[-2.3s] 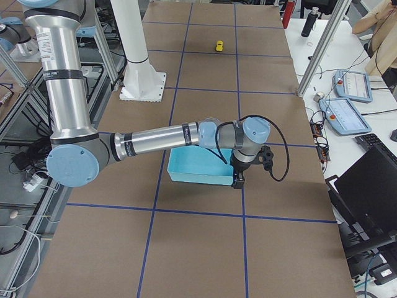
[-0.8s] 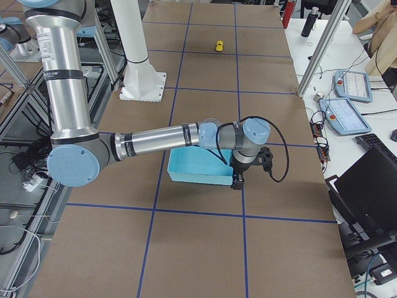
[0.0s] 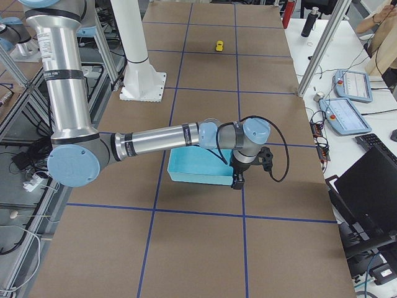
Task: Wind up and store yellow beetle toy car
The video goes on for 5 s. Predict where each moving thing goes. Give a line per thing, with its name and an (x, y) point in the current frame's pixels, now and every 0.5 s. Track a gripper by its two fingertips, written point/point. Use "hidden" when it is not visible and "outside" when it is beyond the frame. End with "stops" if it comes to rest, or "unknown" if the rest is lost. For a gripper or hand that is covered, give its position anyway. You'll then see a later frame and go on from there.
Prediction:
robot's left gripper: outside/(228, 1) (230, 16)/(220, 21) (225, 32)/(213, 34) (224, 37)/(212, 37) (225, 39)/(214, 39) (228, 42)/(217, 42) (228, 44)/(217, 44) stops

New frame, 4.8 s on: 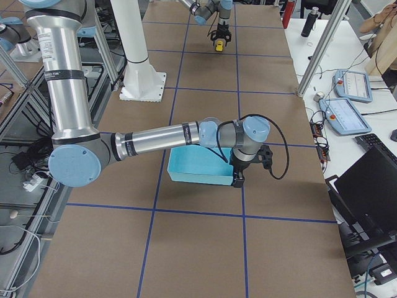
robot's left gripper: (226, 46)/(215, 45) (225, 46)/(215, 46) (223, 47)/(216, 47) (221, 48)/(215, 47) (222, 47)/(216, 46) (221, 46)/(215, 46) (222, 48)/(215, 47) (221, 48)/(215, 47) (221, 47)/(215, 47) (220, 47)/(214, 46) (218, 45)/(212, 44)

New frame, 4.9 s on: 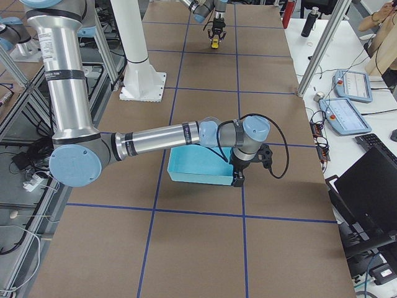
yellow beetle toy car: (215, 42) (215, 40) (214, 38) (213, 35) (212, 36) (212, 46) (212, 64) (211, 70) (211, 76) (211, 81) hidden
robot's left gripper: (219, 45)/(213, 44) (218, 43)/(212, 42) (218, 40)/(213, 39) (217, 38)/(211, 37) (216, 35)/(210, 35) (219, 32)/(209, 30) (220, 31)/(210, 30) (224, 29)/(214, 28) (230, 28)/(221, 29) (238, 20)/(231, 24) (238, 5)/(235, 10)
robot's right gripper: (231, 165)/(233, 185) (231, 165)/(233, 185) (231, 165)/(233, 185) (231, 165)/(233, 185) (231, 165)/(233, 185) (231, 165)/(233, 185) (231, 165)/(233, 185) (231, 165)/(233, 185) (231, 165)/(233, 185) (235, 154)/(239, 172) (238, 123)/(248, 136)

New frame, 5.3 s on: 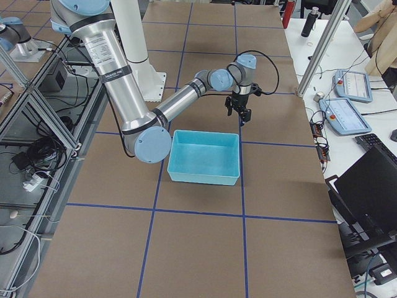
robot's left gripper: outside/(234, 5) outside/(230, 0) outside/(226, 1) outside/(224, 0) outside stops
robot's right gripper: (230, 116)/(242, 126) (222, 91)/(235, 99) (211, 78)/(223, 84) (210, 76)/(223, 81) (208, 72)/(221, 77) (206, 74)/(218, 77) (203, 75)/(215, 78) (203, 77)/(215, 79) (204, 76)/(216, 77) (206, 77)/(218, 78) (208, 77)/(216, 78)

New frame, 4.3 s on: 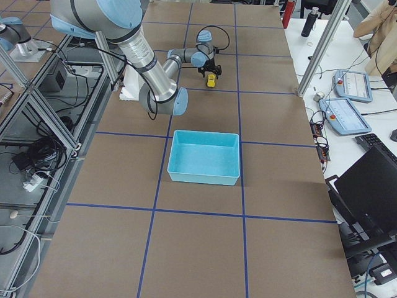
yellow beetle toy car: (211, 81) (209, 78) (208, 75) (207, 78) (210, 95) (212, 113) (211, 131) (211, 148) (210, 164) stops
robot's right gripper: (205, 77)/(217, 78) (207, 77)/(217, 78) (207, 73)/(214, 74) (206, 71)/(213, 73) (215, 88)/(222, 91) (209, 107)/(218, 109) (206, 135)/(214, 136) (205, 152)/(213, 153) (204, 149)/(213, 151) (206, 151)/(223, 159) (207, 183)/(216, 204)

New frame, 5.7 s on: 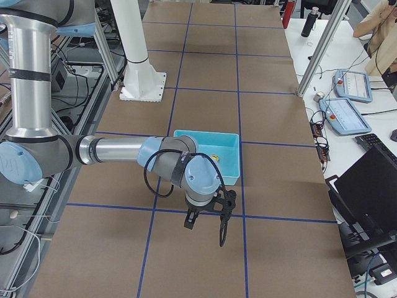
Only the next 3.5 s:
robot's right gripper: (199, 197)/(191, 221) (200, 212)/(191, 237) (202, 222)/(191, 247) (219, 209)/(209, 230) (230, 195)/(219, 214) (223, 188)/(219, 209) stops

